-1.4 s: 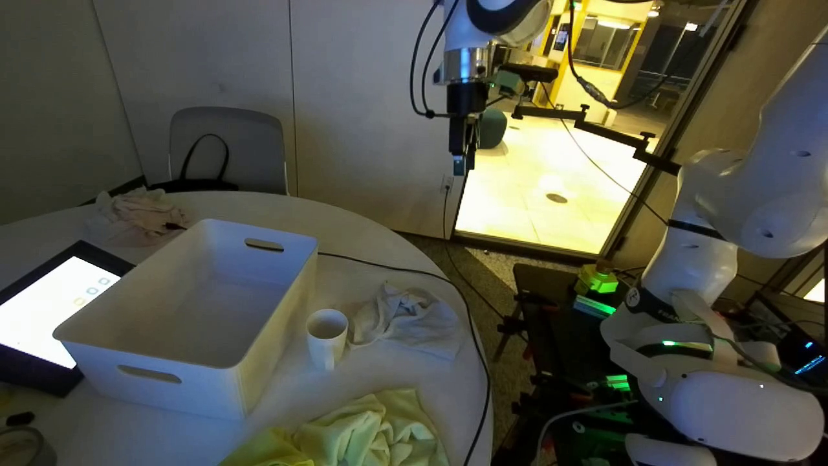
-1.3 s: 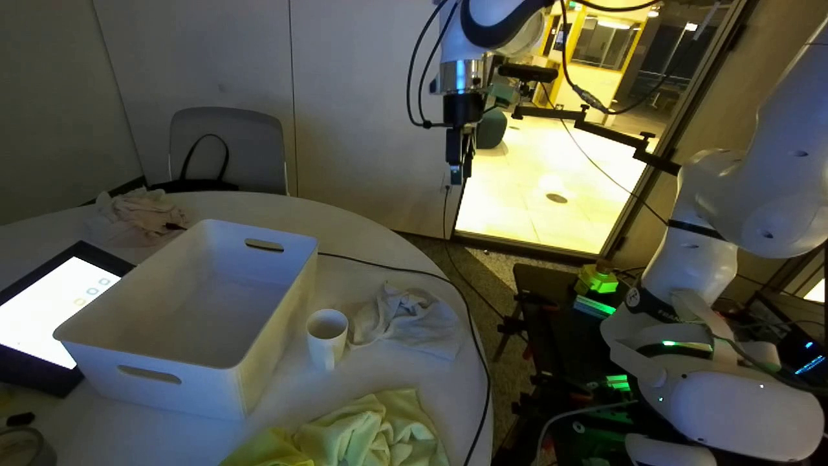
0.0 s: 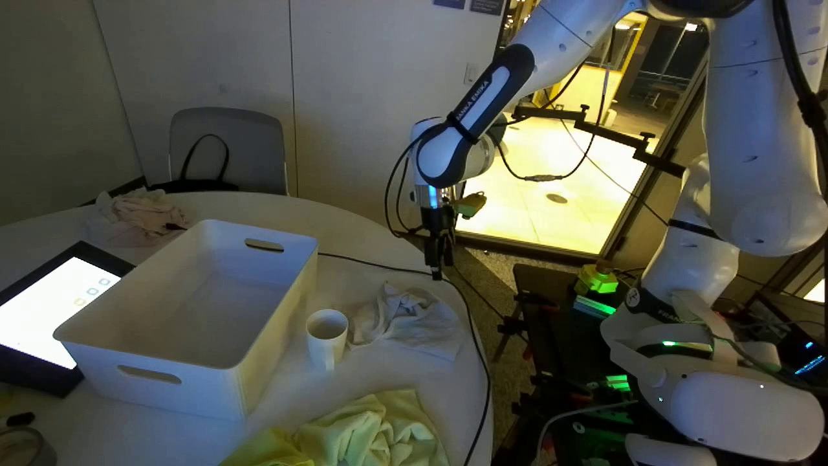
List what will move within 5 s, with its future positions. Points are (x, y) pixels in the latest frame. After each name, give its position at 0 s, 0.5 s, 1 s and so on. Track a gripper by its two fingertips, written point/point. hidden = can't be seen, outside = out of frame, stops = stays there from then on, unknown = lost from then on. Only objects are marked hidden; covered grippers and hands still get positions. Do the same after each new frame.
white towel: (406, 320) (406, 320) (406, 320) (406, 320) (405, 319) (404, 317) (405, 316) (403, 311) (398, 296) (389, 255) (395, 239)
gripper: (449, 265)/(439, 279) (447, 288)/(435, 302) (441, 295)/(427, 309) (442, 300)/(429, 315) (437, 299)/(422, 314) (431, 297)/(416, 311) (423, 301)/(417, 307) (414, 294)/(413, 296) (404, 270)/(403, 272) (398, 226)/(397, 227) (399, 192)/(398, 193)

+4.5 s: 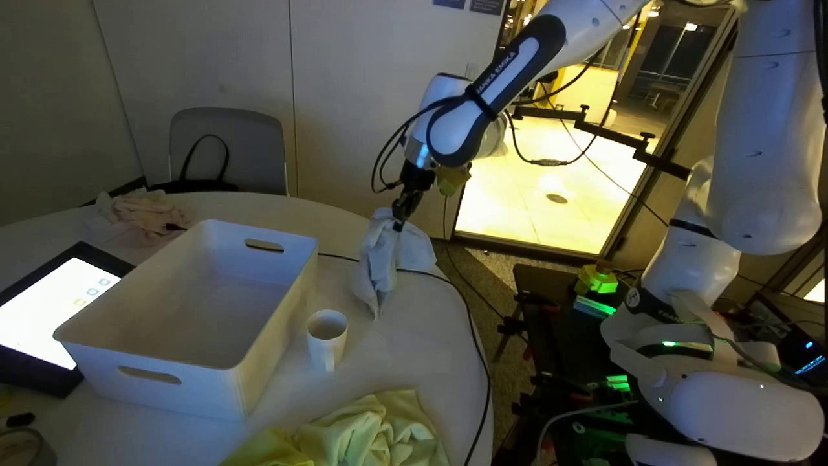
white towel: (389, 256) (394, 239) (424, 236) (453, 228) (439, 238) (414, 299) (406, 320) stops
gripper: (399, 229)/(397, 230) (398, 193)/(397, 194) (437, 189)/(436, 190) (476, 168)/(476, 169) (457, 147)/(457, 148) (444, 150)/(445, 154) (443, 146)/(445, 155) (437, 201)/(440, 215) (416, 259)/(423, 279) (402, 286)/(411, 308) (394, 301)/(402, 322)

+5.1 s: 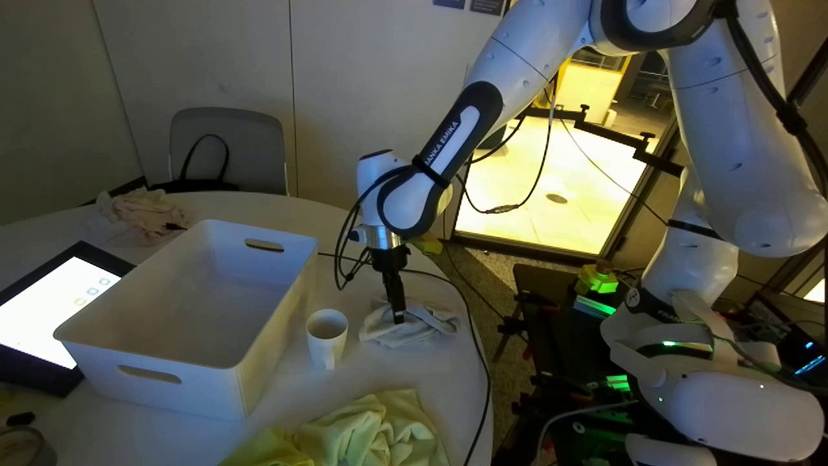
white towel: (406, 322) (406, 322) (406, 322) (406, 322) (403, 320) (391, 312) (362, 293) (343, 251) (347, 233) (353, 207) (353, 173)
gripper: (393, 302)/(400, 322) (385, 303)/(390, 323) (382, 306)/(388, 326) (382, 310)/(385, 322) (378, 303)/(378, 304) (375, 288)/(375, 288) (353, 249)/(352, 249) (345, 188)/(345, 188) (361, 139)/(360, 139) (372, 97)/(372, 97) (373, 46)/(372, 45)

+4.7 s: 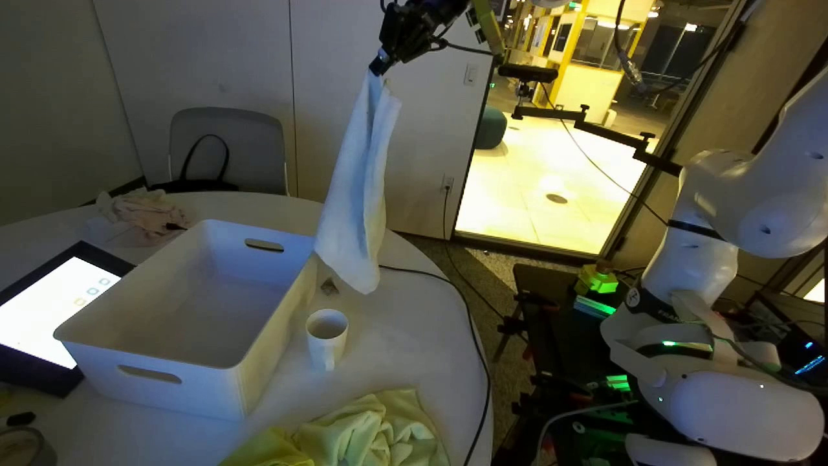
white towel: (357, 190) (350, 159) (340, 155) (328, 151) (331, 157) (322, 200) (301, 254) (242, 241) (163, 203) (143, 196) (230, 281)
gripper: (374, 71)/(374, 71) (371, 33)/(370, 32) (355, 20)/(354, 19) (349, 16)/(348, 15) (345, 21)/(344, 20) (333, 90)/(332, 89) (287, 176)/(287, 176) (196, 119)/(195, 118) (111, 14)/(108, 12) outside (204, 87)/(190, 84)

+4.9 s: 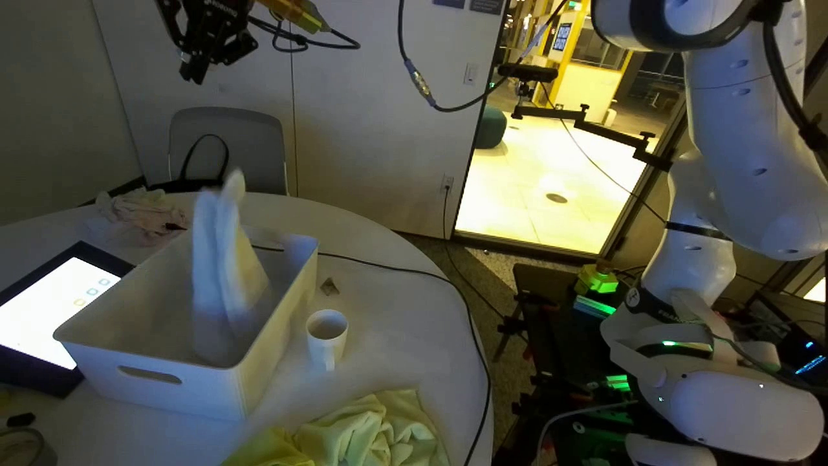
white towel: (229, 274) (233, 320) stops
gripper: (196, 79)/(187, 76) (245, 98)/(209, 91) (335, 109)/(302, 106) (401, 136)/(378, 138) (428, 179)/(410, 187) (414, 224)/(400, 237) (396, 255)/(383, 270) (374, 268)/(360, 284) (349, 269)/(335, 285) (341, 272)/(327, 289) (340, 276)/(328, 294)

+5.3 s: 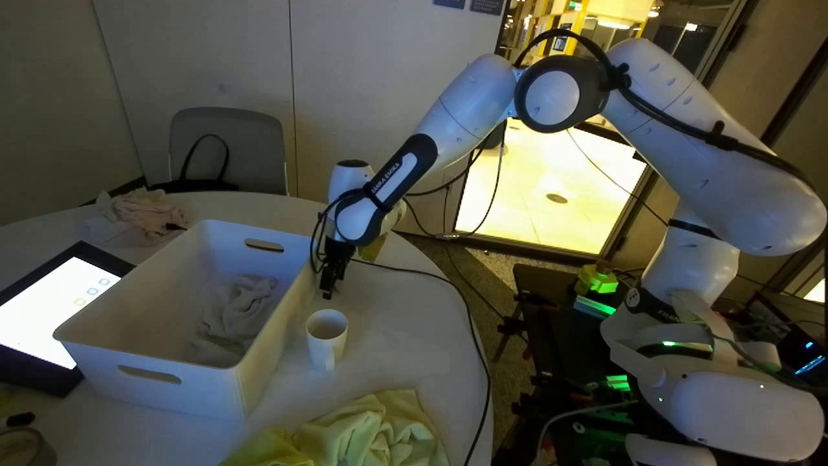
small tea bag: (329, 286) (329, 286) (329, 286) (329, 286) (329, 286) (329, 286) (329, 286) (343, 278) (357, 270) (368, 267) (371, 273)
gripper: (339, 279)/(328, 298) (336, 281)/(326, 301) (332, 281)/(323, 300) (329, 282)/(322, 296) (327, 283)/(322, 294) (327, 283)/(322, 294) (328, 284)/(325, 292) (335, 283)/(334, 286) (354, 272)/(353, 275) (365, 265)/(365, 268) (364, 285)/(364, 288)

